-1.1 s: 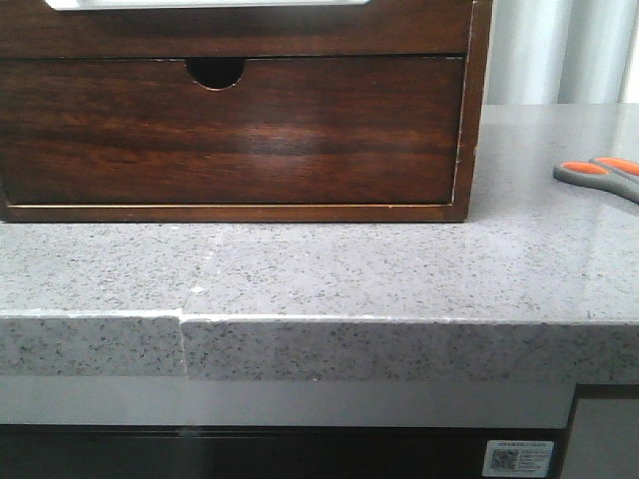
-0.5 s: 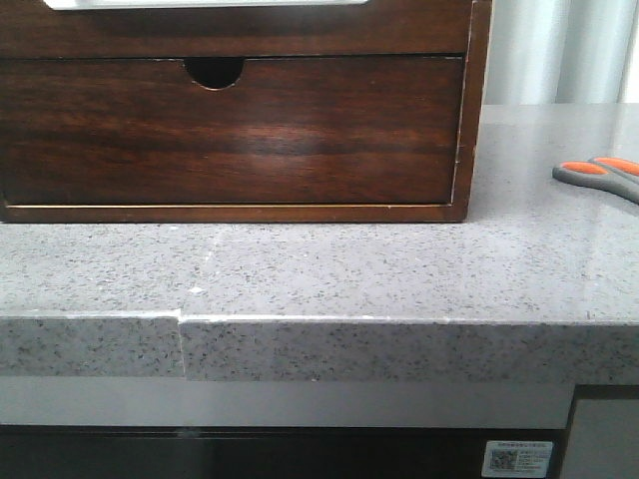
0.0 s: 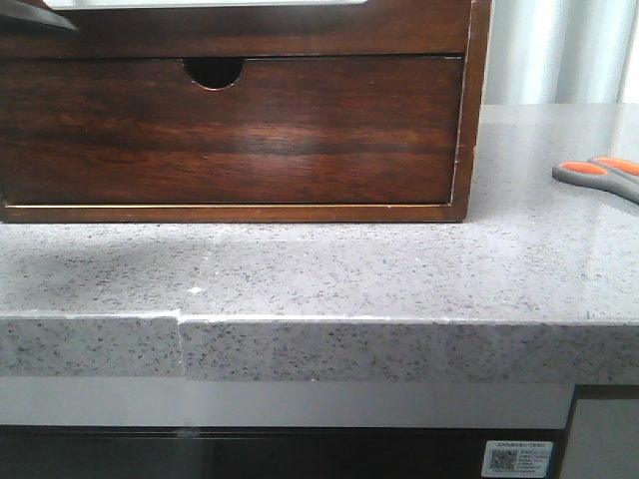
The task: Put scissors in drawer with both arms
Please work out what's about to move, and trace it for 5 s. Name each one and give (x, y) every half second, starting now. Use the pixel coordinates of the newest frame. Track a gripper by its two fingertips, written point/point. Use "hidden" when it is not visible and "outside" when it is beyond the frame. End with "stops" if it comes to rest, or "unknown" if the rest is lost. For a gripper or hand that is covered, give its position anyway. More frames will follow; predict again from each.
wooden drawer with white handle: (232, 24) (232, 24) (232, 24) (238, 30) (243, 36) stops
left gripper: (77, 30)/(72, 36) (122, 49)/(117, 54) (137, 23)/(130, 26) (93, 6)/(87, 11) (43, 32)/(38, 48) outside outside outside outside outside outside

